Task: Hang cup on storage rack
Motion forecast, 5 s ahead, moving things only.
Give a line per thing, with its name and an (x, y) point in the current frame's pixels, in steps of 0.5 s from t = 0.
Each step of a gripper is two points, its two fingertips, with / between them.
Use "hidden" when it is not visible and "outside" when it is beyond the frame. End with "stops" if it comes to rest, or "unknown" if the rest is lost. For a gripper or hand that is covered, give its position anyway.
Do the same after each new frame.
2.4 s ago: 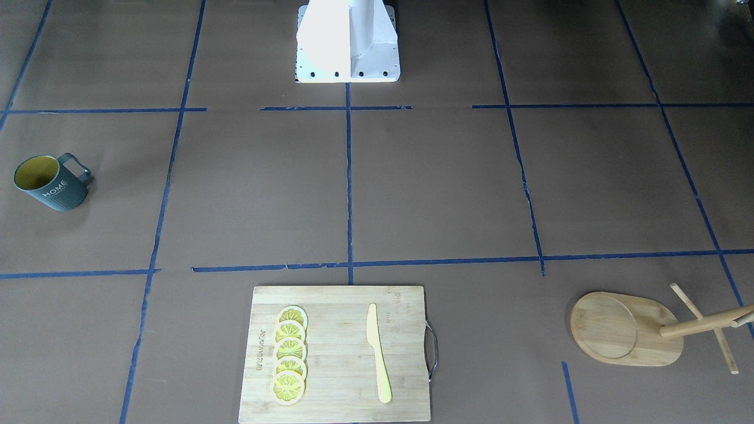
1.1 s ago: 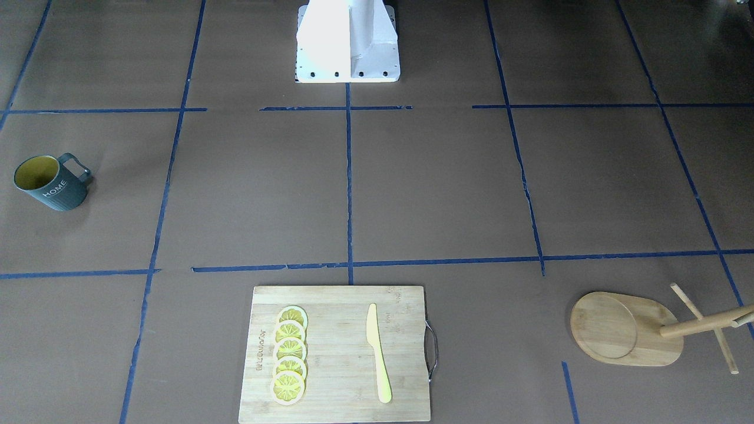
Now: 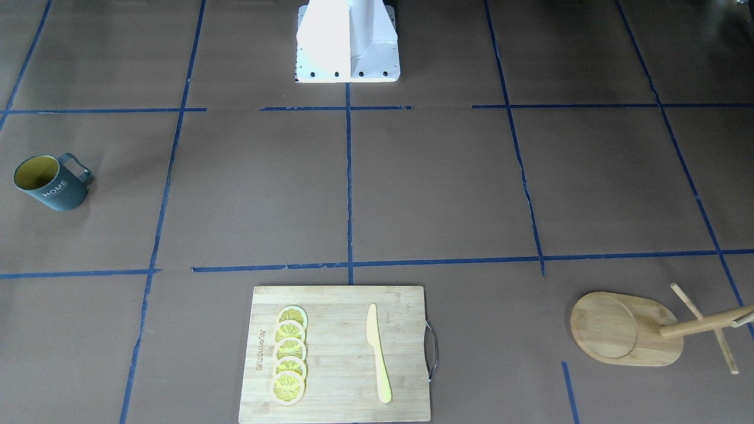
blue mug: (53, 183) (53, 183) (53, 183) (66, 182) (133, 180) (252, 170) (317, 177) (330, 180) (343, 182) stops
robot's left gripper: outside outside outside outside outside outside/(737, 131) (739, 132)/(699, 123) (732, 130)/(693, 118) (731, 126)/(691, 112) (732, 124)/(689, 107) (731, 135)/(687, 113)
robot's right gripper: outside (21, 168)/outside (29, 171)/outside (24, 174)/(14, 175) (107, 178)/(104, 178) (227, 170)/(225, 171) (296, 177)/(294, 178) (317, 178)/(315, 179) (331, 176)/(311, 179) (340, 173)/(297, 180) (308, 182)/(262, 188)

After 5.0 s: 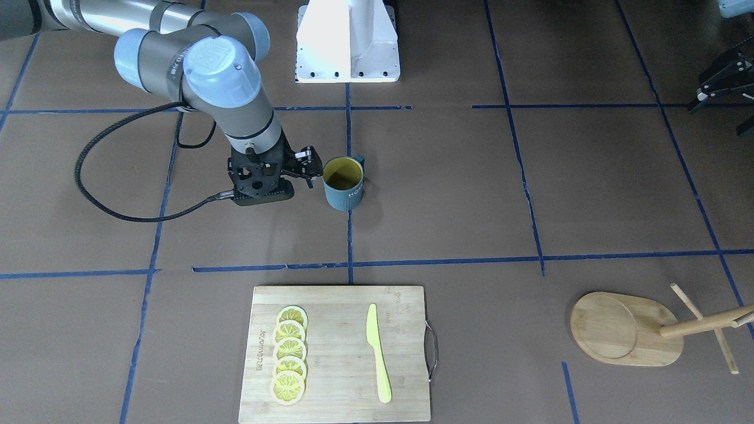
robot's left gripper: (730, 136)/(687, 114) (652, 158)/(614, 128) (486, 161)/(456, 128) (414, 151)/(386, 121) (387, 149)/(357, 126) (374, 157)/(346, 136) (378, 168)/(349, 148) (378, 174)/(350, 155) (375, 176)/(351, 160) (366, 174)/(350, 162) (360, 171)/(353, 166)
robot's right gripper: (304, 182)/(258, 188) (192, 184)/(142, 186) (19, 181)/outside outside stops

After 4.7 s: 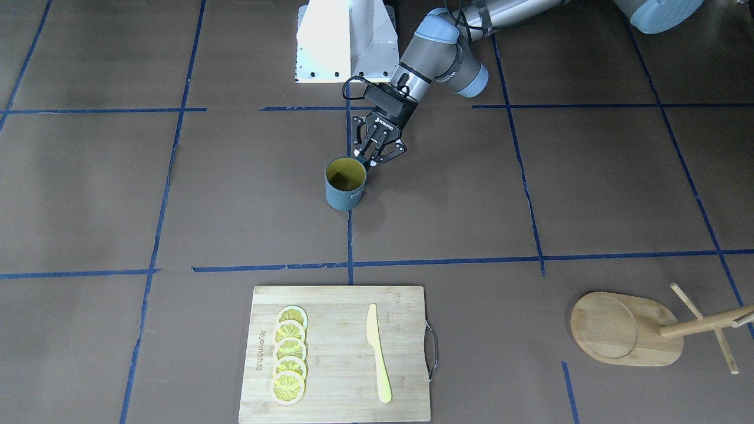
blue mug: (346, 184) (363, 192) (380, 200) (463, 233) (563, 273) (628, 300) (693, 326) (707, 327) (712, 325) stops
robot's left gripper: (361, 172)/(353, 166) (359, 170)/(352, 164) (393, 186)/(385, 180) (475, 217)/(472, 215) (577, 253)/(583, 255) (656, 273)/(670, 277) (681, 293)/(697, 298) (695, 298)/(712, 304) (704, 296)/(721, 301) (708, 291)/(724, 296) (694, 271)/(747, 284)

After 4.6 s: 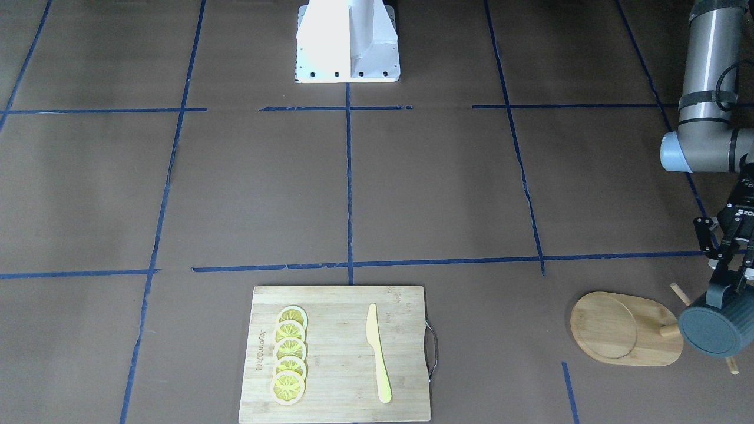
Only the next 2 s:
robot's left gripper: (708, 289)/(724, 294) (690, 261)/outside (689, 228)/(750, 232) (709, 231)/(728, 212) outside

